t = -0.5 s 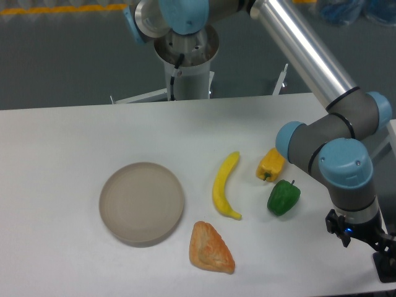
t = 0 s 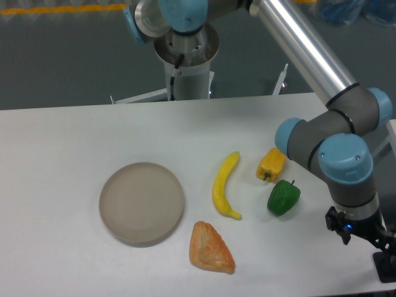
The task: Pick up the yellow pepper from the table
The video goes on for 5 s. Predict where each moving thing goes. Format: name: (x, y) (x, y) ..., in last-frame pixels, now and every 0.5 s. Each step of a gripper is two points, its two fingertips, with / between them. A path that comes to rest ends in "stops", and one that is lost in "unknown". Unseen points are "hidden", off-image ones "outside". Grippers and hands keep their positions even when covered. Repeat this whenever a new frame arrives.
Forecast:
yellow pepper: (271, 165) (271, 165) (271, 165) (271, 165) (271, 165) (271, 165) (271, 165) (271, 165) (276, 166) (296, 167) (312, 167)
gripper: (395, 262)/(352, 244) (365, 214)/(324, 197) (346, 154)/(309, 139) (324, 158)/(292, 142) (307, 159)/(278, 143) (295, 159)/(267, 144) (292, 161)/(265, 146) (290, 166)/(263, 150) (283, 165)/(271, 158) (298, 165)/(287, 159) (332, 164)/(319, 158)

